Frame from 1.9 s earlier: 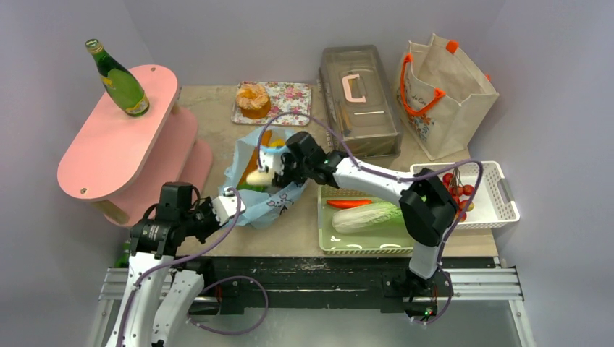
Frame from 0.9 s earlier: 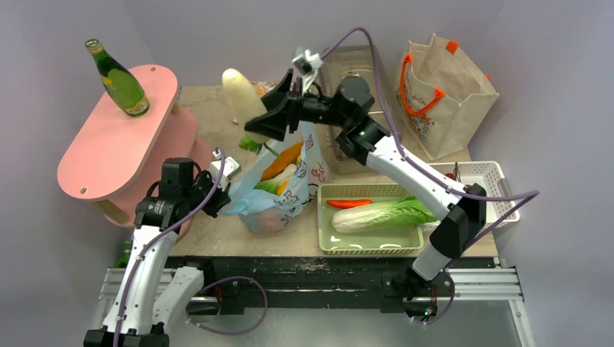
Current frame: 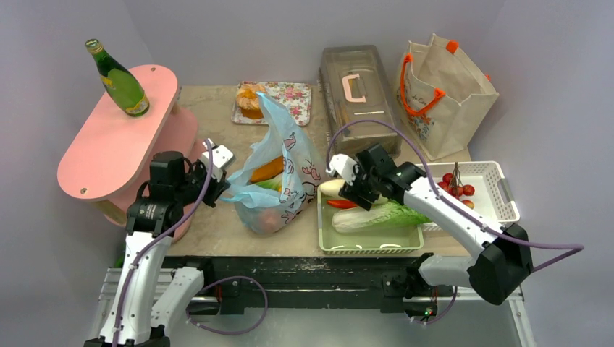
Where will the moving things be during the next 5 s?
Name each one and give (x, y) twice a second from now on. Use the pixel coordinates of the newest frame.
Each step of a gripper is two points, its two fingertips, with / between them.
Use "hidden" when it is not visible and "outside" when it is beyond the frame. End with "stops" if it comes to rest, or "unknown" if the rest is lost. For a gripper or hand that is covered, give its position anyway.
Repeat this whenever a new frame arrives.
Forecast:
light blue plastic bag: (275, 171) (275, 173) (272, 176) (273, 184) (274, 188) (274, 186) stops
yellow bell pepper: hidden (284, 195) hidden hidden hidden (275, 152) (325, 177) (339, 218) (338, 241) stops
robot's left gripper: (229, 183)/(230, 183) (232, 188)/(233, 189) (230, 187)/(231, 188) (228, 193)/(229, 193) (229, 198)/(229, 199) (227, 202)/(228, 203) (229, 200)/(229, 201) (230, 194)/(230, 195) stops
robot's right gripper: (358, 200)/(365, 182) (321, 166)/(334, 135) (258, 171)/(259, 170) (299, 210)/(298, 183) (292, 200)/(292, 181) (277, 163)/(282, 141) (328, 185)/(333, 160) (355, 232)/(357, 204) (303, 169)/(305, 158) (281, 190)/(278, 173) (284, 193)/(274, 174)

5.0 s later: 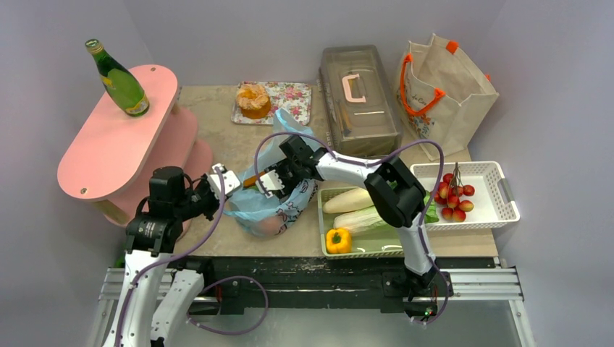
bok choy: (268, 185) (262, 168) (274, 172) (271, 141) (317, 189) (348, 217) (356, 228) stops
yellow lemon: hidden hidden hidden (285, 168) (285, 168) (285, 168) (285, 168) hidden hidden hidden (286, 148)
small orange pumpkin: hidden (295, 178) hidden hidden hidden (287, 182) (287, 186) (285, 188) (286, 186) (289, 182) (290, 182)
orange fruit: (272, 224) hidden hidden (271, 190) (271, 190) (271, 191) hidden hidden hidden hidden hidden
robot's left gripper: (232, 192)/(232, 193) (228, 187)/(229, 188) (221, 182)/(221, 183) (222, 179)/(222, 180) (223, 180)/(224, 181) (224, 181)/(225, 181) (228, 182)/(229, 183) stops
robot's right gripper: (282, 187)/(275, 175) (280, 162)/(277, 155) (306, 159)/(302, 151) (299, 138)/(299, 126) (352, 208)/(353, 197) (379, 241)/(385, 216) (353, 204)/(363, 172) (273, 179)/(275, 167) (278, 176)/(284, 158) (281, 175)/(287, 158) (270, 162)/(275, 147)

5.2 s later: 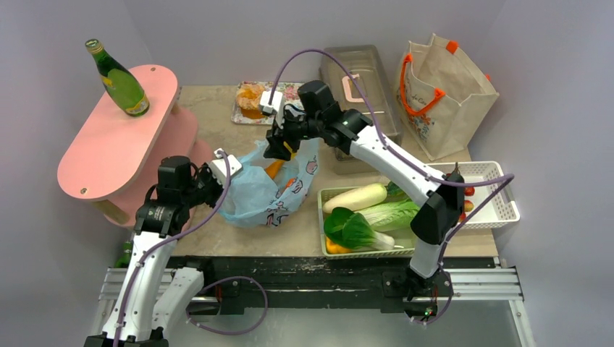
light blue plastic bag: (270, 177) (270, 176) (270, 175) (270, 176) (269, 180) (270, 190) (272, 197) (274, 196) (275, 195) stops
yellow lemon: (286, 148) (360, 172) (354, 185) (335, 201) stops
small orange pumpkin: (290, 184) (290, 184) (290, 184) (290, 184) (290, 185) (294, 189) (299, 195) (294, 178) (287, 153) (368, 181) (376, 200)
baguette: (269, 174) (269, 174) (269, 174) (269, 174) (267, 176) (263, 183) (263, 191) (263, 189) stops
robot's left gripper: (229, 182)/(230, 183) (230, 181)/(231, 182) (233, 181)/(233, 181) (231, 180)/(232, 181) (232, 184)/(232, 185) (230, 205)/(230, 206) (221, 227)/(221, 228) (222, 218)/(222, 219) (223, 212)/(224, 213) (228, 208)/(228, 209) (228, 206)/(228, 207)
robot's right gripper: (266, 153)/(270, 138) (335, 175)/(342, 160) (333, 185)/(341, 173) (318, 207)/(325, 186) (301, 175)/(307, 154) (279, 182)/(280, 175) (297, 205)/(297, 182) (287, 192)/(287, 181) (291, 153)/(294, 140) (369, 188)/(376, 177) (367, 208)/(380, 184)

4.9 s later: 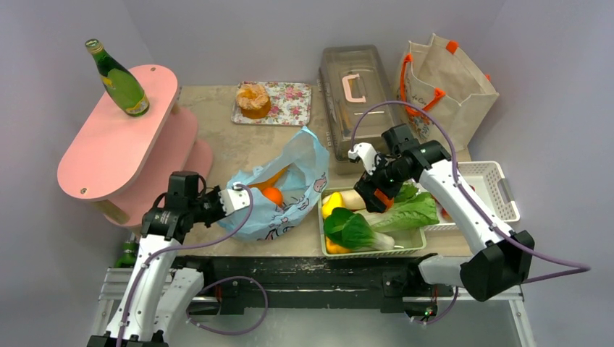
light blue plastic bag: (276, 191) (276, 191) (275, 194) (266, 198) (263, 198) (265, 194) (268, 190) (269, 188) (268, 190) (267, 194) (267, 197)
small orange pumpkin: (379, 199) (362, 205) stops
orange fruit: (272, 197) (272, 197) (272, 197) (270, 199) (267, 200) (324, 152) (419, 152) (477, 184) (480, 196) stops
robot's left gripper: (228, 206)/(228, 207) (227, 205)/(228, 206) (224, 205)/(225, 206) (215, 224)/(215, 225) (213, 222)/(214, 223) (215, 219)/(215, 220) (220, 214)/(220, 215) (221, 208)/(221, 209) (220, 204)/(221, 205) (217, 201)/(220, 207) (268, 170)/(269, 175)
robot's right gripper: (368, 209)/(381, 187) (352, 183)/(362, 160) (277, 173)/(278, 169) (273, 199)/(275, 180) (266, 208)/(267, 192) (284, 163)/(289, 143) (421, 149)/(440, 140) (475, 183)/(505, 178) (397, 120)/(425, 104) (306, 152)/(317, 136) (305, 159)/(305, 158)

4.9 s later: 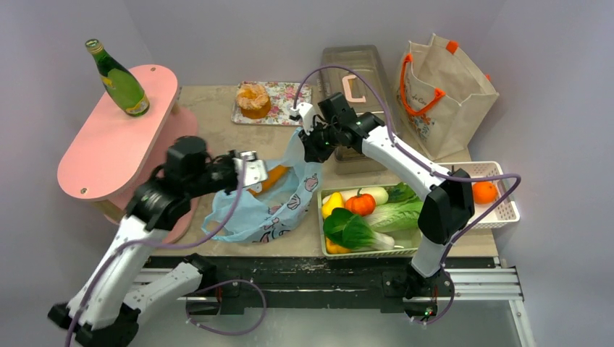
light blue plastic bag: (267, 197) (266, 197) (265, 194) (268, 188) (267, 186) (262, 188) (259, 193) (256, 207) stops
baguette: (266, 181) (266, 183) (266, 181) (272, 174) (269, 171) (265, 170) (268, 157) (272, 128) (274, 97) (273, 91) (273, 72)
robot's left gripper: (259, 164)/(261, 170) (277, 172)/(279, 180) (270, 172)/(272, 177) (280, 169)/(280, 171) (278, 169)/(279, 171) (256, 205)/(256, 207) (272, 152)/(273, 155) (273, 122)/(275, 123) (271, 85)/(273, 85) (273, 82)/(275, 82) (227, 84)/(253, 87)
robot's right gripper: (306, 160)/(306, 159) (300, 154)/(301, 153) (303, 154)/(304, 153) (303, 153)/(303, 153) (309, 158)/(310, 157) (316, 143)/(317, 142) (310, 148)/(311, 147) (300, 137)/(317, 113) (269, 113)/(285, 103) (262, 111)/(271, 105) (265, 82)/(271, 79)

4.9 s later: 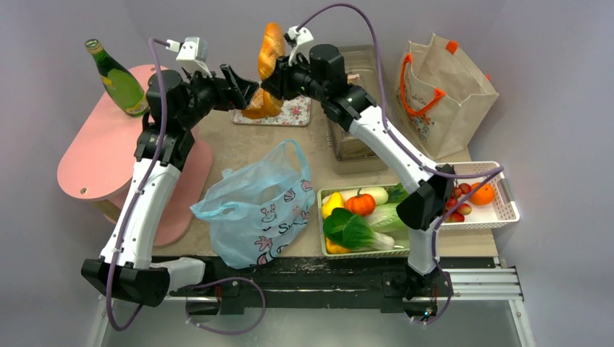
light blue plastic bag: (255, 206) (255, 206) (255, 206) (255, 206) (257, 191) (263, 164) (268, 153) stops
baguette: (272, 69) (285, 93) (283, 91) (280, 97) stops
canvas tote bag with orange handles: (445, 97) (445, 97) (445, 97) (445, 97) (445, 97) (445, 97) (445, 97) (444, 97) (448, 97) (445, 107) (447, 120)
robot's left gripper: (232, 81)/(258, 84) (218, 110)/(246, 118) (221, 116)/(248, 124) (229, 138)/(255, 152) (243, 180)/(253, 191) (253, 127)/(263, 145) (251, 123)/(265, 145) (247, 120)/(264, 142) (246, 120)/(265, 142) (241, 118)/(264, 139) (241, 127)/(264, 147)
robot's right gripper: (265, 84)/(271, 82) (279, 103)/(286, 100) (277, 99)/(288, 94) (269, 93)/(291, 83) (275, 94)/(295, 78) (352, 53)/(381, 44) (431, 63)/(465, 58) (421, 99)/(438, 95) (451, 58)/(453, 58) outside outside

